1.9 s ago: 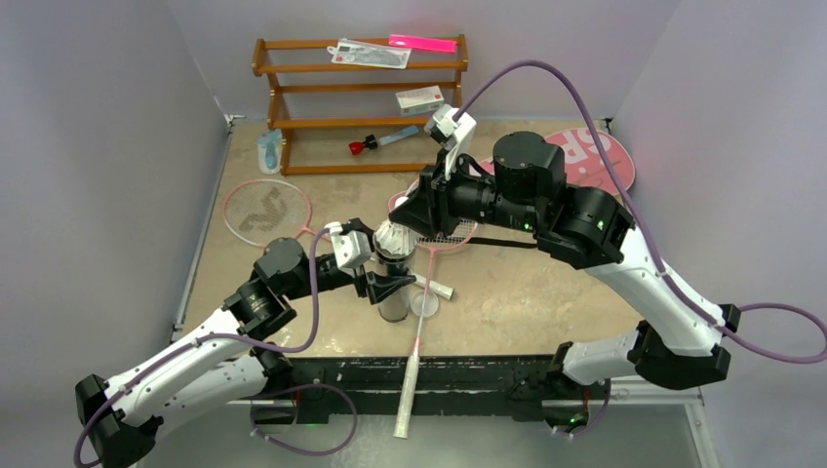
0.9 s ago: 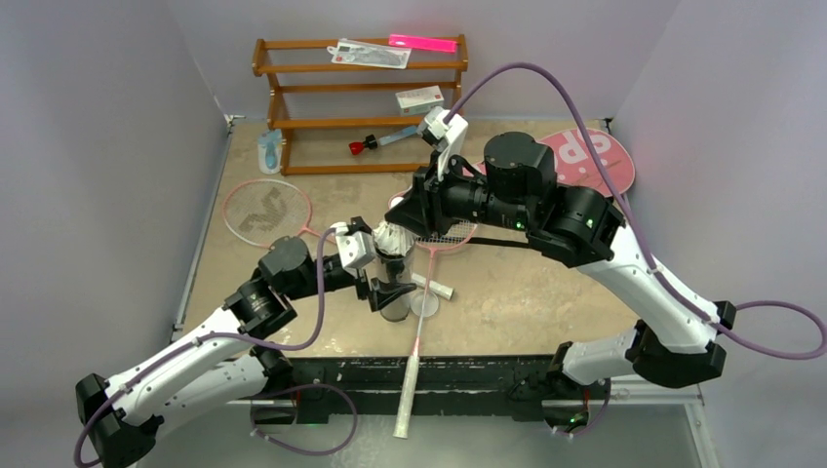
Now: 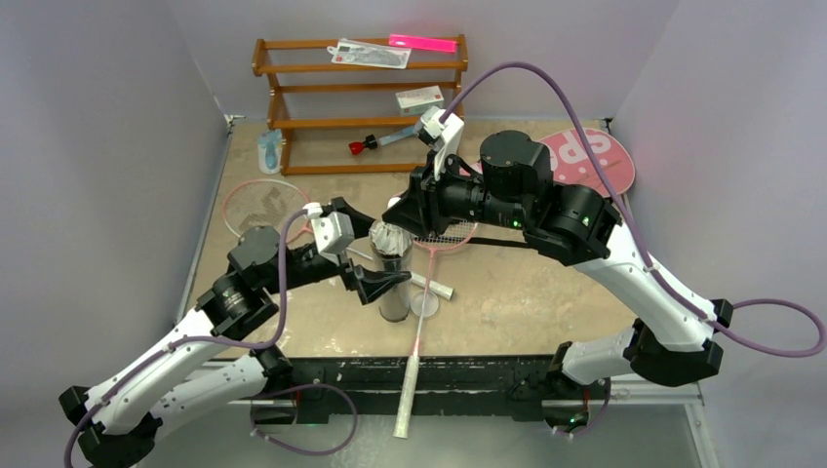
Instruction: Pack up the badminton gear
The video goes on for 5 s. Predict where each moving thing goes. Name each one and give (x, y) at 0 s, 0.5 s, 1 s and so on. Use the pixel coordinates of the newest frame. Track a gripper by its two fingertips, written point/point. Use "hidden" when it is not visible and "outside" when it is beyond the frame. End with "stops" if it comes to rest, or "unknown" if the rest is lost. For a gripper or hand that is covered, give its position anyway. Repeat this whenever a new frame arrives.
robot's left gripper: (396, 227)/(411, 273) (392, 214)/(410, 258) (382, 205)/(405, 246) (385, 204)/(409, 242) (389, 207)/(406, 235) (391, 210)/(404, 231) (376, 200)/(401, 241) (362, 196)/(390, 235) (351, 196)/(381, 231) (346, 210)/(369, 235) (363, 216)/(373, 226)

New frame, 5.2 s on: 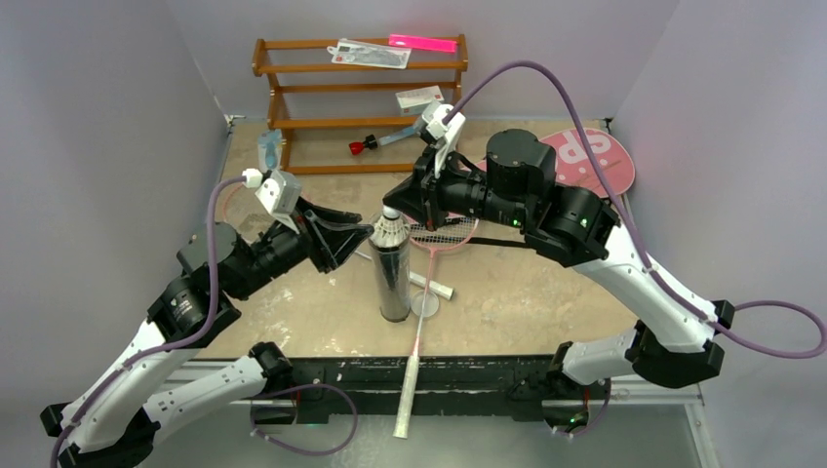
robot's right gripper: (384, 196)/(384, 196) (382, 200)/(382, 200) (382, 217)/(382, 217) (398, 191)/(398, 191) (394, 205)/(394, 204) (397, 189)/(398, 189) (389, 206)/(389, 206) (393, 207)/(401, 197) (396, 211)/(407, 198) (392, 214)/(397, 209) (376, 221)/(382, 212)

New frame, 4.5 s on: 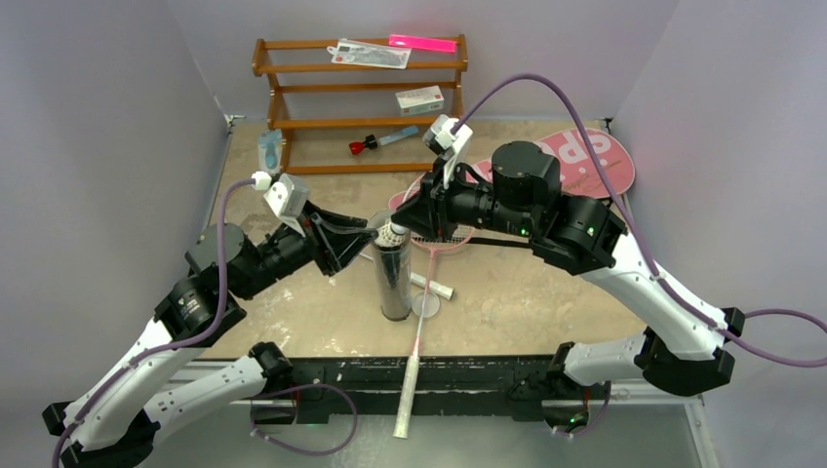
black shuttlecock tube: (392, 268) (392, 268) (392, 268) (392, 268) (392, 268) (392, 268) (392, 268) (398, 271) (410, 278) (442, 309) (469, 361)
white shuttlecock: (393, 234) (390, 234) (388, 233) (388, 232) (389, 231) (388, 230) (388, 230) (395, 236) (415, 251) (468, 308) (516, 395)
robot's left gripper: (371, 221)/(379, 230) (370, 220)/(378, 229) (370, 220)/(378, 229) (370, 220)/(378, 229) (371, 220)/(378, 228) (371, 220)/(379, 228) (371, 220)/(379, 228) (371, 223)/(379, 231) (369, 230)/(385, 252) (376, 256)/(392, 289) (410, 289)/(420, 327)
robot's right gripper: (392, 215)/(396, 210) (376, 221)/(383, 212) (394, 221)/(404, 206) (393, 225)/(402, 211) (385, 223)/(391, 214) (383, 223)/(389, 215) (382, 222)/(388, 214) (381, 227)/(401, 196) (388, 230)/(410, 191) (394, 250)/(417, 215) (417, 228)/(446, 211)

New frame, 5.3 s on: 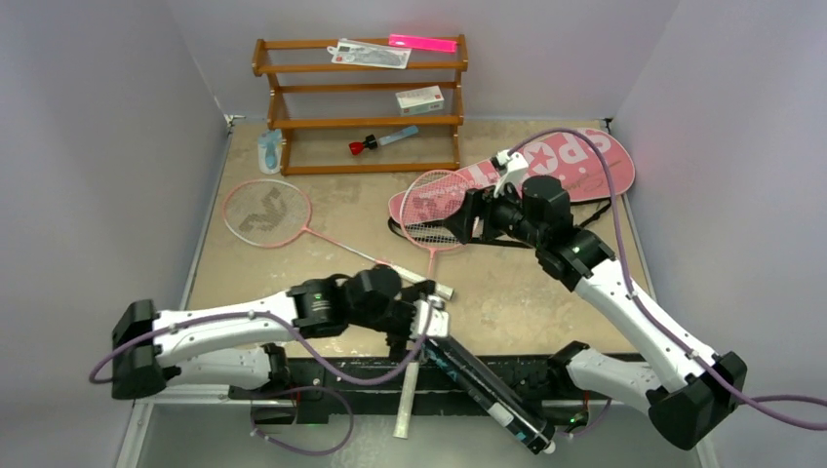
black shuttlecock tube: (483, 389) (483, 389) (483, 389) (452, 355) (416, 313) (383, 269) (379, 259) (388, 267) (387, 271) (387, 277) (387, 281)
white shuttlecock: (541, 442) (541, 442) (541, 442) (524, 384) (503, 315) (454, 229) (439, 212) (454, 225) (453, 229) (451, 235) (455, 238)
robot's left gripper: (436, 311)/(430, 355) (463, 339)/(441, 375) (468, 358)/(451, 378) (436, 328)/(422, 354) (387, 294)/(387, 327) (349, 265)/(367, 292) (352, 271)/(369, 298) (358, 275)/(374, 302) (358, 280)/(373, 307) (362, 280)/(377, 306) (366, 281)/(380, 308)
robot's right gripper: (443, 220)/(472, 210) (471, 227)/(501, 215) (480, 231)/(508, 221) (482, 230)/(511, 221) (477, 229)/(507, 222) (469, 259)/(492, 257) (468, 219)/(468, 219) (490, 206)/(491, 206) (450, 219)/(450, 218) (468, 217)/(468, 217) (466, 206)/(466, 206)

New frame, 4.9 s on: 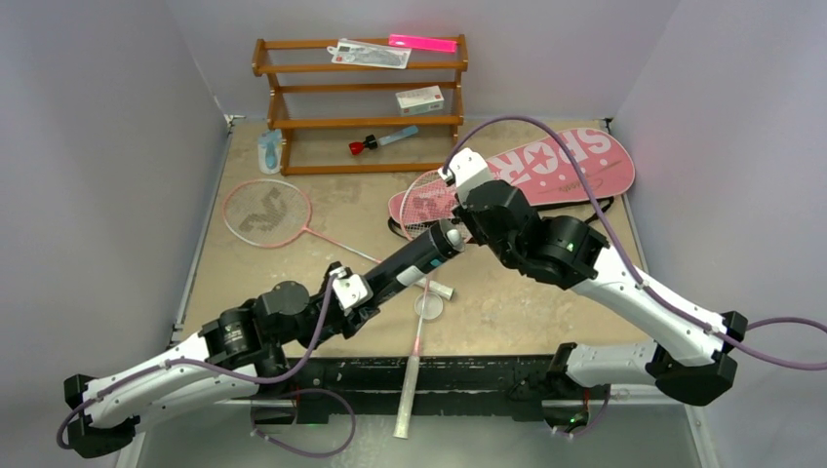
black shuttlecock tube: (388, 279) (385, 286) (384, 279) (381, 285) (372, 288) (350, 259) (330, 232) (319, 218) (352, 233) (375, 239) (382, 236)
white shuttlecock: (455, 238) hidden (460, 231) hidden hidden hidden (352, 146) (321, 130) (364, 161) (388, 182) (392, 188)
robot's left gripper: (365, 281)/(379, 307) (366, 284)/(380, 310) (368, 278)/(381, 304) (367, 287)/(379, 312) (365, 291)/(377, 315) (344, 258)/(365, 277) (315, 241)/(341, 253) (313, 233)/(340, 242) (344, 240)/(367, 257) (372, 251)/(391, 269) (378, 242)/(396, 263)
robot's right gripper: (475, 207)/(475, 207) (453, 223)/(453, 223) (473, 223)/(473, 223) (455, 237)/(455, 237) (457, 241)/(457, 241) (486, 242)/(489, 241) (447, 290)/(451, 288) (439, 299)/(444, 297) stops

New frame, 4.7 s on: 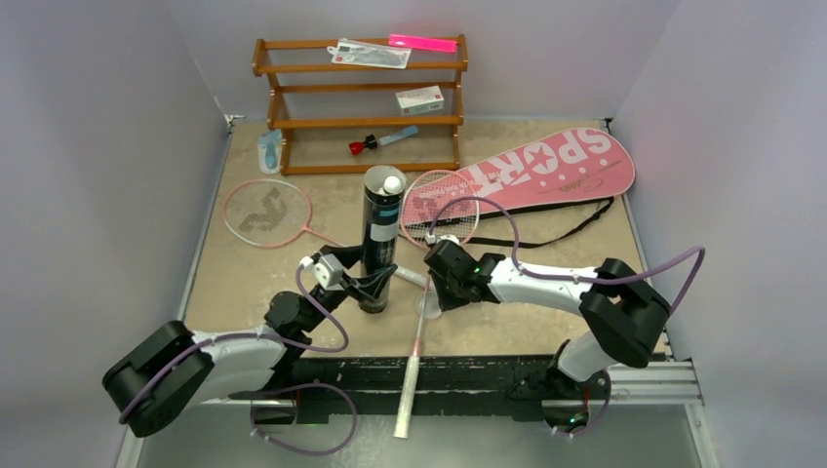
black shuttlecock tube: (380, 235) (383, 237) (387, 239) (391, 235) (395, 230) (397, 231) (396, 235) (391, 240) (388, 244) stops
white shuttlecock: (388, 186) (396, 190) (404, 193) (407, 190) (410, 185) (406, 188) (401, 194) (394, 202) (390, 208) (386, 212) (385, 214)
translucent round tube lid: (432, 305) (442, 290) (451, 275) hidden hidden hidden hidden hidden hidden (450, 159) (425, 173)
robot's left gripper: (377, 243)/(395, 263) (379, 244)/(398, 264) (380, 244)/(399, 265) (384, 244)/(402, 265) (391, 235)/(409, 257) (396, 234)/(412, 256) (397, 239)/(413, 260) (390, 227)/(417, 259) (384, 231)/(412, 261) (374, 230)/(403, 260) (365, 233)/(393, 264)
robot's right gripper: (441, 305)/(446, 303) (441, 302)/(442, 302) (463, 283)/(463, 283) (460, 207)/(461, 207) (428, 195)/(428, 195) (417, 203)/(417, 203) (416, 206)/(416, 206) (414, 210)/(414, 210) (420, 212)/(420, 212) (463, 168)/(463, 167) (444, 157)/(445, 156)

